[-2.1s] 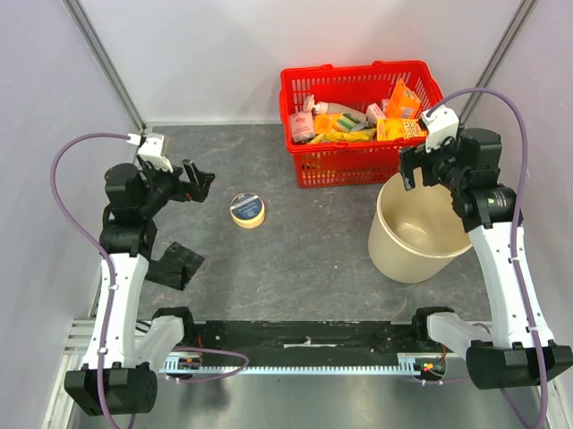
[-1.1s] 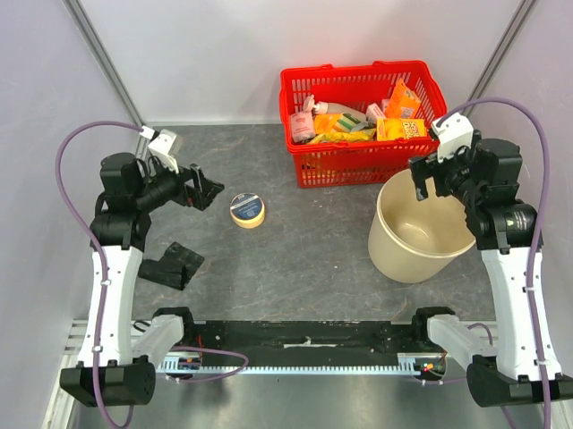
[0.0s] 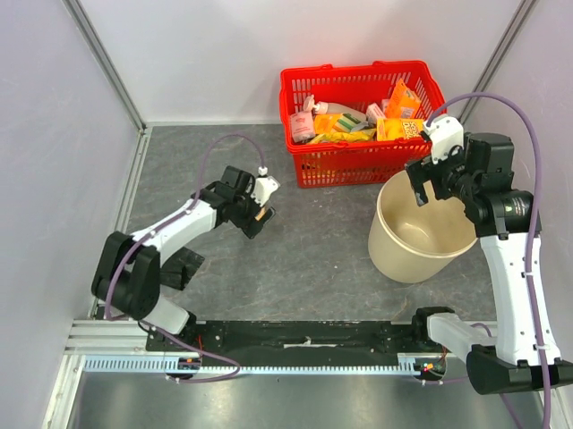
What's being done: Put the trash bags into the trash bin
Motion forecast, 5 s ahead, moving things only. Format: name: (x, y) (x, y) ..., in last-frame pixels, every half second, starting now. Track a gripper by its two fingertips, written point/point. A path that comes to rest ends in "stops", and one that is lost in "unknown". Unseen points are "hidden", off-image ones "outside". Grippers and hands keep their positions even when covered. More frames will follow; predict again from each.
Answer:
masking tape roll: (247, 210) hidden (218, 178) stops
beige trash bin: (424, 225) (424, 225) (424, 225) (424, 225) (432, 226) (451, 229) (458, 231) stops
black trash bag roll: (170, 267) (170, 267) (170, 267) (170, 267) (170, 267) (170, 267) (170, 267) (170, 267) (170, 267) (191, 261) (243, 244)
black trash bag: (180, 263) (180, 263) (180, 263) (180, 263) (180, 263) (180, 263) (180, 263) (180, 263) (180, 263) (198, 257) (248, 240)
robot's left gripper: (241, 210)/(259, 230) (238, 191)/(255, 212) (219, 159)/(238, 177) (222, 147)/(245, 161) (195, 159)/(222, 173) (178, 205)/(201, 222) (146, 246)/(165, 268) (156, 262)/(166, 288) (160, 263)/(165, 281) (185, 266)/(185, 266) (251, 248)/(251, 248)
robot's right gripper: (414, 183)/(448, 166) (414, 186)/(448, 169) (391, 196)/(418, 174) (341, 220)/(354, 190) (358, 239)/(368, 211) (386, 242)/(395, 215) (377, 248)/(387, 220) (365, 250)/(375, 222) (363, 250)/(374, 222) (360, 248)/(372, 220) (348, 249)/(361, 222)

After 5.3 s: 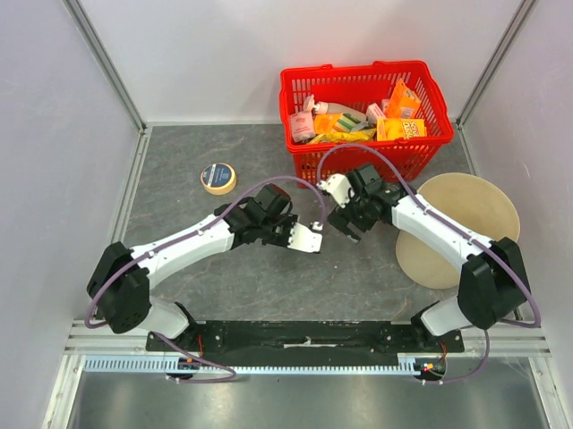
black trash bag roll: (276, 232) (271, 252) (275, 250) (271, 253) (269, 255) (267, 256) (277, 252) (285, 248) (289, 247) (297, 251) (299, 250)
black trash bag: (280, 229) (280, 246) (284, 245) (282, 245) (281, 246) (281, 244) (291, 235) (296, 221) (304, 205) (315, 188) (322, 182)
robot's left gripper: (287, 233)/(287, 233) (270, 255)/(270, 255) (273, 248)/(273, 256) (267, 250)/(267, 261) (263, 251)/(264, 262) (258, 252)/(259, 263) (260, 249)/(261, 260) (276, 236)/(277, 247) (282, 248)/(281, 260) (292, 244)/(291, 256) (296, 251)/(294, 262)
robot's right gripper: (349, 236)/(366, 213) (339, 242)/(355, 221) (309, 244)/(321, 224) (294, 254)/(304, 233) (290, 250)/(295, 240) (295, 238)/(295, 238) (304, 213)/(304, 213) (307, 194)/(307, 194) (319, 176)/(319, 176) (329, 154)/(329, 154) (340, 141)/(340, 141)

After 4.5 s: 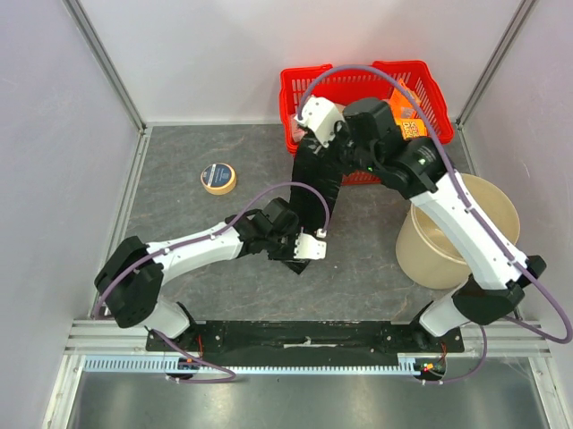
black trash bag roll: (298, 251) (299, 249) (303, 248) (310, 248) (312, 248) (314, 250) (317, 249) (312, 247) (299, 246) stops
black trash bag: (316, 187) (322, 181) (331, 175) (348, 170) (359, 180) (368, 188) (373, 190) (372, 197) (365, 214) (363, 223) (361, 224)
robot's left gripper: (293, 244)/(292, 256) (296, 252)/(294, 263) (303, 244)/(301, 255) (310, 235)/(308, 246) (312, 239)/(310, 250) (315, 252)/(313, 266) (318, 250)/(316, 265) (318, 260)/(318, 260) (295, 262)/(295, 262) (294, 254)/(294, 272) (291, 230)/(300, 252)
robot's right gripper: (331, 151)/(331, 151) (341, 141)/(341, 141) (353, 132)/(353, 132) (370, 121)/(370, 121) (380, 130)/(380, 130) (386, 140)/(386, 140) (390, 145)/(390, 145) (392, 145)/(392, 145) (378, 172)/(378, 172) (372, 188)/(372, 188) (371, 193)/(371, 193)

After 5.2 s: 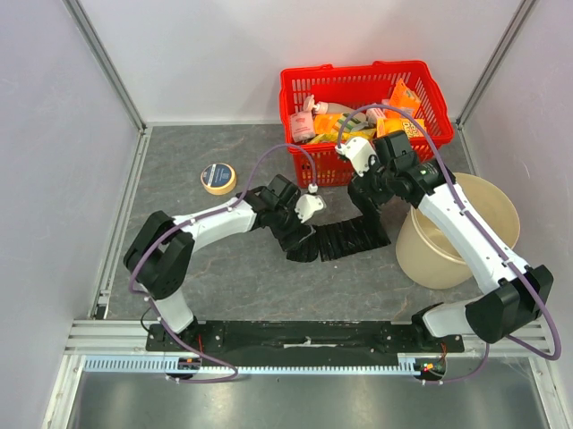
black trash bag roll: (303, 245) (303, 244) (301, 243) (299, 242) (296, 235) (292, 245) (290, 244) (293, 237) (293, 235) (290, 235) (286, 235)
black trash bag: (361, 224) (361, 225) (360, 230) (357, 238) (351, 237) (344, 241) (340, 244) (340, 243) (338, 244) (335, 245) (332, 243)
robot's left gripper: (287, 226)/(298, 247) (286, 230)/(299, 249) (297, 241)/(299, 243) (295, 238)/(295, 238) (295, 230)/(295, 230) (291, 241)/(291, 241) (290, 239)/(290, 239) (291, 229)/(291, 229) (295, 228)/(295, 228) (288, 222)/(288, 222) (283, 231)/(283, 231)
robot's right gripper: (371, 193)/(371, 193) (370, 195)/(370, 195) (371, 200)/(371, 199) (366, 204)/(378, 191) (336, 234)/(348, 215) (325, 238)/(330, 216) (317, 243)/(318, 222) (317, 251)/(323, 229) (310, 261)/(320, 239) (307, 263)/(319, 241) (307, 247)/(312, 240)

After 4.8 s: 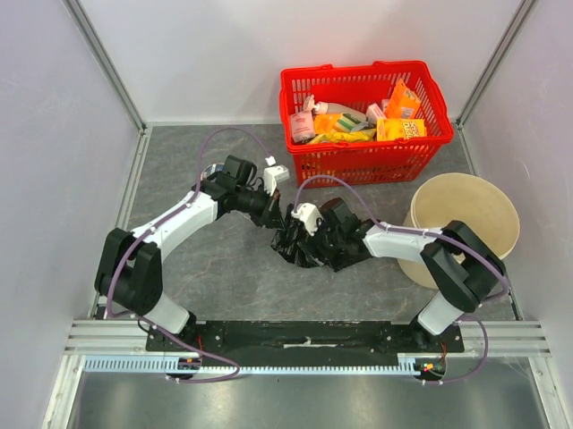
black trash bag roll: (288, 236) (282, 234) (281, 234) (283, 236) (287, 240) (291, 242) (294, 242) (294, 241) (290, 237) (278, 231) (250, 236)
black trash bag: (334, 245) (329, 241) (340, 242) (346, 242) (348, 242) (349, 242) (349, 242) (349, 242) (349, 242) (357, 232) (361, 229)
robot's left gripper: (286, 227)/(286, 227) (281, 232)/(281, 232) (275, 232)/(275, 232) (265, 225)/(266, 226) (267, 218)/(282, 239) (287, 237)/(298, 263) (292, 235)/(302, 256) (298, 244)/(298, 244) (298, 239)/(298, 239) (288, 230)/(288, 230) (262, 225)/(262, 225)
robot's right gripper: (308, 259)/(318, 242) (306, 239)/(306, 239) (324, 232)/(324, 232) (332, 231)/(332, 231) (328, 235)/(328, 235) (329, 235)/(329, 235) (328, 235)/(328, 235) (329, 235)/(329, 235) (331, 234)/(331, 234) (339, 225)/(339, 225) (345, 222)/(345, 222)

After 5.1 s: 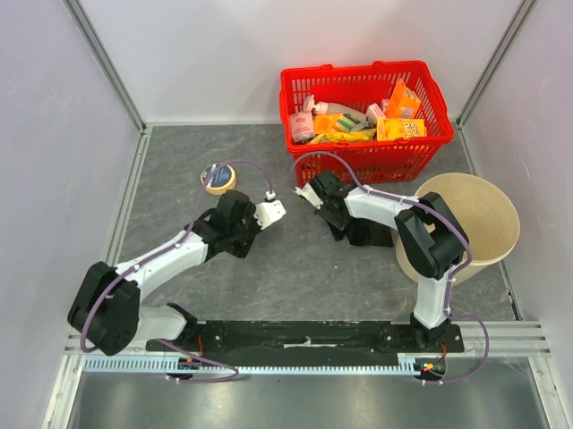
black trash bag roll: (242, 239) (209, 233) (172, 223) (163, 220) stops
black trash bag: (362, 229) (361, 232) (360, 234) (358, 237) (355, 240) (354, 241) (354, 241) (353, 241) (349, 241) (337, 239) (328, 236)
robot's left gripper: (253, 224)/(253, 224) (191, 217)/(191, 217) (152, 204)/(152, 204) (156, 200)/(157, 200) (160, 201)/(181, 216) (170, 185)/(193, 201) (184, 195)/(205, 213) (187, 198)/(207, 216) (203, 200)/(221, 220) (269, 206)/(274, 226) (292, 198)/(299, 220)
robot's right gripper: (345, 223)/(345, 223) (344, 229)/(344, 229) (344, 233)/(344, 233) (343, 237)/(343, 237) (337, 242)/(342, 234) (341, 237)/(351, 221) (345, 240)/(353, 225) (341, 243)/(344, 238) (337, 237)/(337, 237) (308, 226)/(308, 226) (305, 223)/(305, 223)

